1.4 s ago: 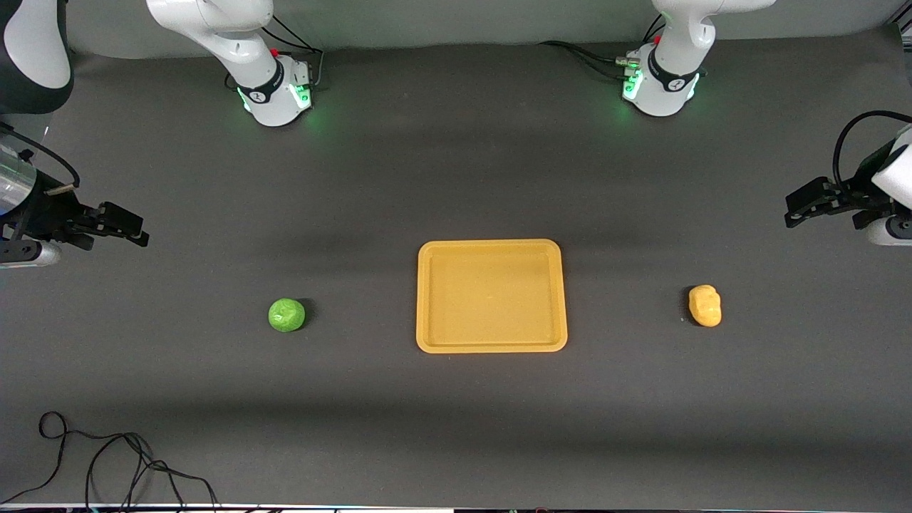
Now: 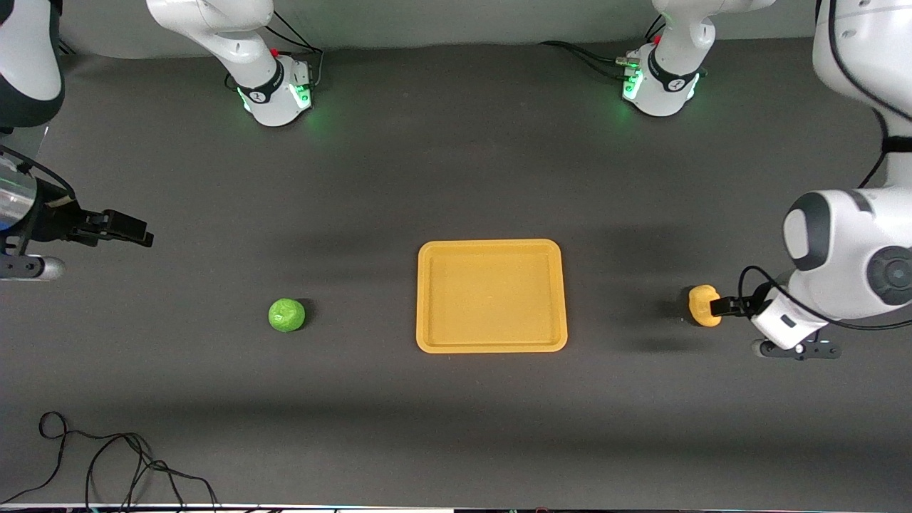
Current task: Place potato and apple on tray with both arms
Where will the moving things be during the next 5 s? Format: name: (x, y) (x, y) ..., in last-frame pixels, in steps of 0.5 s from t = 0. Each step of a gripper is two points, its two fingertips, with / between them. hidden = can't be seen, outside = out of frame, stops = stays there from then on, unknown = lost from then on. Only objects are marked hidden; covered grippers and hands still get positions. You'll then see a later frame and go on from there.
green apple: (286, 315) (286, 315) (286, 315) (286, 315) (286, 315) (285, 315) (298, 312) (372, 302) (458, 303) (474, 299) (474, 293)
yellow potato: (704, 305) (704, 305) (705, 306) (707, 303) (641, 293) (564, 288) hidden hidden (536, 281) stops
robot's left gripper: (717, 311)/(761, 312) (696, 313)/(736, 313) (693, 311)/(723, 310) (701, 316)/(726, 315) (629, 296)/(656, 294) (543, 289)/(568, 288) (522, 283)/(546, 283) (520, 288)/(554, 288) (589, 295)/(635, 295) (698, 261)/(754, 260) (754, 250)/(812, 248)
robot's right gripper: (100, 242)/(150, 242) (169, 281)/(214, 279) (219, 302)/(259, 301) (256, 303)/(294, 302) (266, 311)/(301, 313) (275, 309)/(302, 312) (272, 310)/(303, 312) (354, 294)/(385, 300) (446, 294)/(475, 303) (463, 291)/(490, 301) (462, 284)/(488, 294)

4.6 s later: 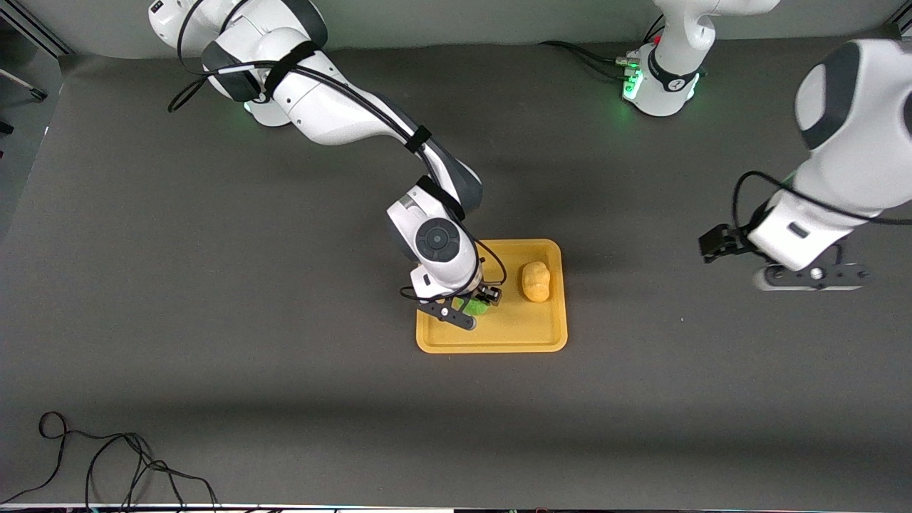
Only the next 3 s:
robot's left gripper: (709, 258)/(765, 257) (757, 248)/(814, 246) (775, 217)/(836, 218) (774, 217)/(835, 217) (774, 218)/(835, 219) (774, 221)/(835, 222) (777, 210)/(839, 210)
robot's right gripper: (462, 291)/(489, 301) (463, 283)/(489, 292) (448, 279)/(484, 293) (337, 295)/(382, 306) (193, 299)/(240, 300) (134, 271)/(190, 269) (131, 271)/(183, 270)

